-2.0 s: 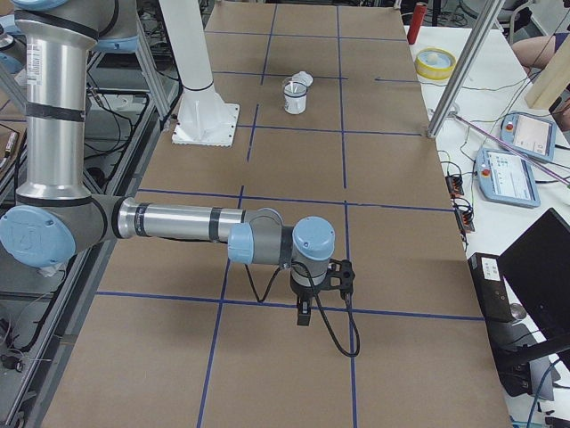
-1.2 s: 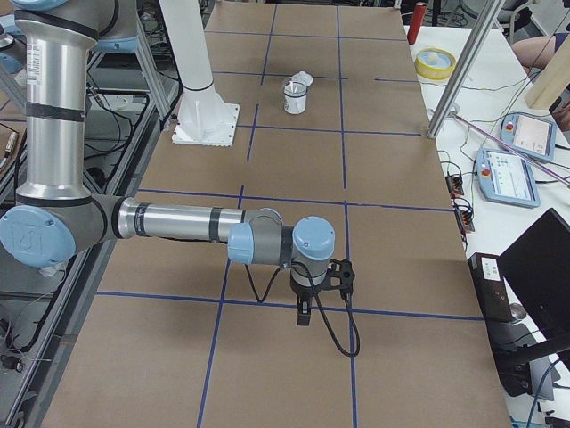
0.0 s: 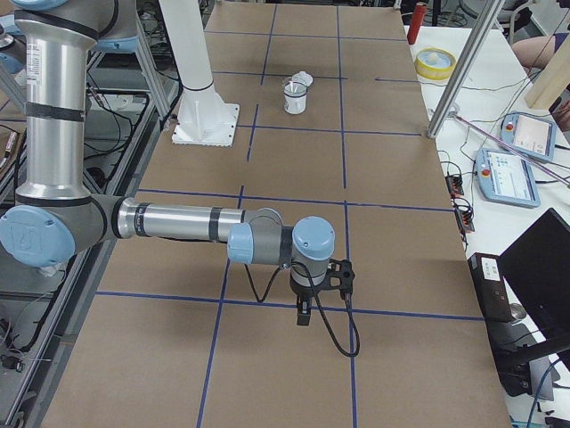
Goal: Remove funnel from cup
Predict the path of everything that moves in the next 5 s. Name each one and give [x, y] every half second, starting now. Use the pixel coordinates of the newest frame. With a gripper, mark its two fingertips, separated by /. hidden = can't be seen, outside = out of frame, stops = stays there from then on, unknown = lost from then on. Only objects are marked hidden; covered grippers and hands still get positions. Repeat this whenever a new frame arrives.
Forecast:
robot's left gripper: outside outside outside [329, 7]/[332, 11] [335, 26]/[341, 31] [337, 40]/[343, 47] [331, 57]/[338, 65] [317, 68]/[328, 74] [301, 79]/[313, 88] [296, 88]/[305, 96] [295, 93]/[303, 99]

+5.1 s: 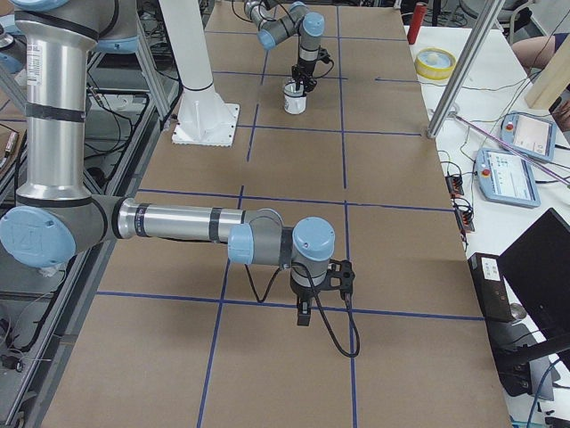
clear glass funnel: [293, 87] [291, 85] [295, 79] [319, 64] [338, 60] [352, 68] [366, 75] [370, 82] [369, 87] [368, 90] [368, 92]
robot's left gripper: [295, 93]/[302, 99] [298, 96]/[298, 97] [297, 89]/[298, 89] [321, 67]/[322, 68] [363, 58]/[364, 58] [380, 58]/[381, 58] [381, 69]/[381, 69] [376, 81]/[377, 81] [374, 85]/[374, 85] [372, 86]/[373, 86] [366, 87]/[373, 84]

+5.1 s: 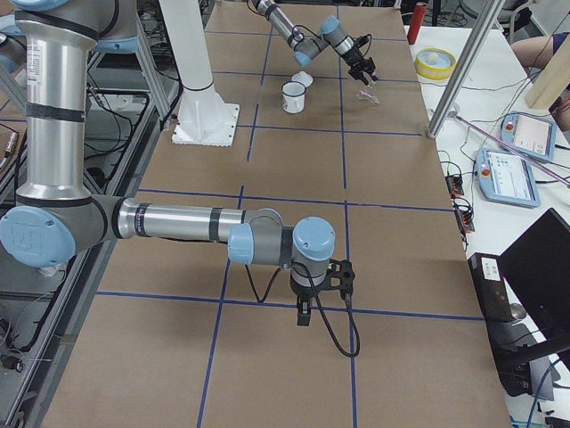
robot's left gripper: [364, 86]/[372, 82] [346, 78]/[359, 73] [328, 62]/[340, 62] [317, 50]/[327, 55] [306, 49]/[314, 56] [307, 64]/[314, 72] [302, 71]/[308, 79] [300, 72]/[305, 79] stops

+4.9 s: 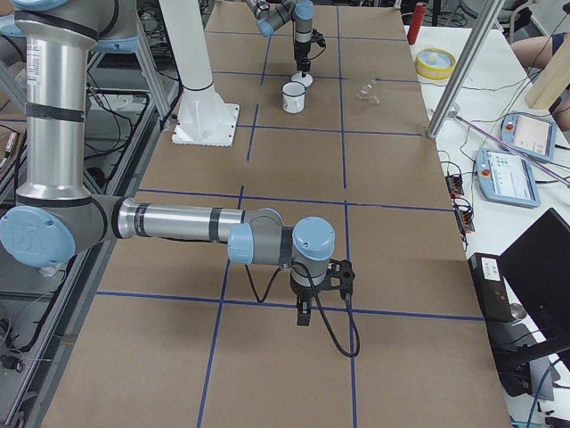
white lid with knob: [302, 79] [304, 73] [307, 67] [308, 62] [301, 73] [294, 83] stops
robot's left gripper: [297, 74]/[302, 80] [297, 76]/[300, 80] [298, 69]/[301, 72] [303, 60]/[307, 63] [293, 78]/[297, 82] [289, 83]/[293, 87] [288, 82]/[292, 87] [289, 83]/[293, 87] [288, 81]/[294, 88] [295, 72]/[304, 81] [324, 39]/[331, 49]

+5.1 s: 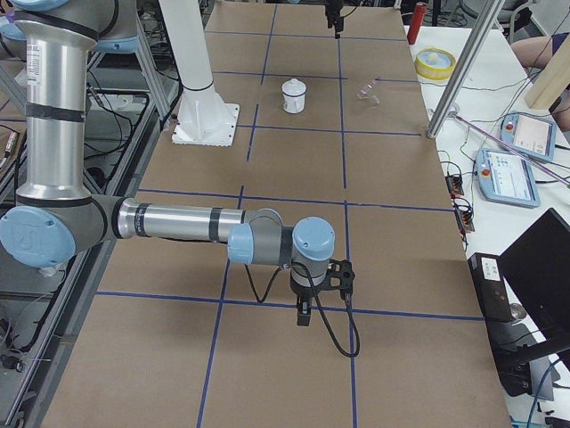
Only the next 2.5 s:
robot's left gripper: [328, 31]/[335, 41] outside/[346, 8] outside outside outside outside

